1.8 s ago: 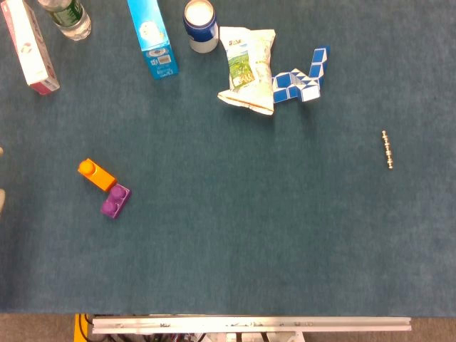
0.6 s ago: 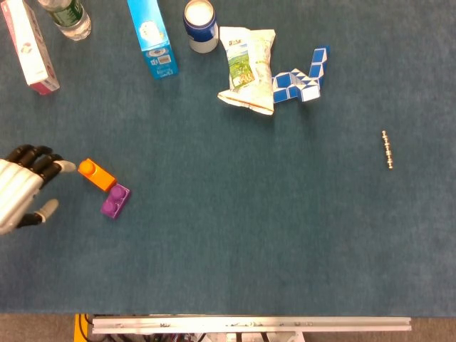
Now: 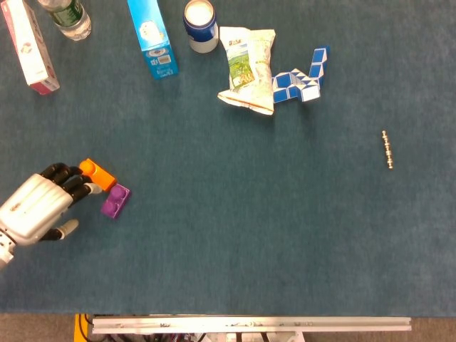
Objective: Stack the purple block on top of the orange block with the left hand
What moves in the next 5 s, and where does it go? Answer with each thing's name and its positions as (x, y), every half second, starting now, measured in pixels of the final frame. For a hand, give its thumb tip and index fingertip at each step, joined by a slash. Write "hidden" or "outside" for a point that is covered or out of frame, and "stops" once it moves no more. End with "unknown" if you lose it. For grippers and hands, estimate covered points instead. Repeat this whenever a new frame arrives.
orange block: (97, 175) (97, 175) (97, 175) (96, 176) (97, 171) (104, 154) (122, 147) (149, 145) (165, 148) stops
five-fingered robot hand: (76, 222)/(100, 190) (75, 202)/(104, 166) (77, 188)/(107, 153) (82, 185)/(104, 159) (88, 176)/(99, 159) (95, 161)/(103, 142) (113, 154)/(121, 136) (141, 152)/(149, 135) (152, 151)/(168, 130) (137, 160)/(162, 131) (113, 186)/(137, 161)

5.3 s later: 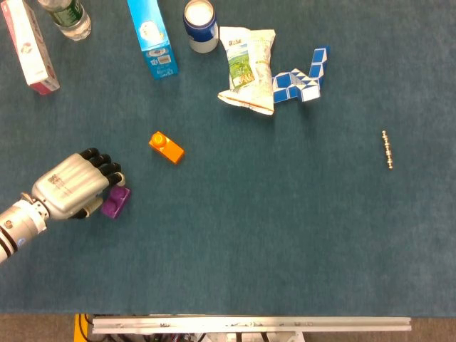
purple block: (115, 201) (115, 202) (114, 202) (113, 203) (111, 203) (90, 199) (84, 199) (84, 200) (86, 201) (95, 193) (116, 173)
five-fingered robot hand: (100, 200)/(122, 184) (100, 206)/(122, 188) (102, 201)/(122, 184) (100, 208)/(121, 191) (104, 217)/(126, 201) (77, 206)/(96, 189) (68, 208)/(85, 186) (74, 211)/(89, 190) (82, 210)/(94, 192) (92, 202)/(103, 184) (113, 183)/(124, 164)

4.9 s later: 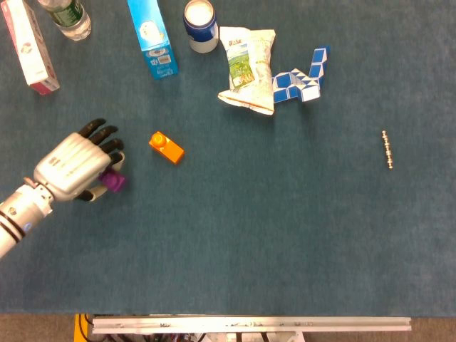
purple block: (108, 177) (137, 162) (159, 149) (165, 140) (166, 145) (166, 143) (166, 145) stops
five-fingered robot hand: (105, 187)/(116, 169) (134, 171)/(145, 152) (156, 159)/(165, 140) (162, 150)/(170, 133) (165, 155)/(172, 138) (165, 154)/(172, 136) (165, 156)/(172, 138) (165, 157)/(172, 139) (165, 157)/(172, 140) (165, 157)/(178, 135) (162, 156)/(182, 126)

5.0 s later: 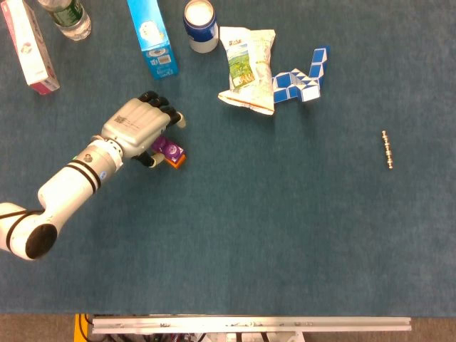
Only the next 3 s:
five-fingered robot hand: (162, 156)/(182, 126) (155, 157)/(167, 138) (156, 155)/(162, 139) (160, 155)/(165, 140) (158, 150)/(182, 103) (96, 136)/(106, 85) (31, 149)/(30, 99)

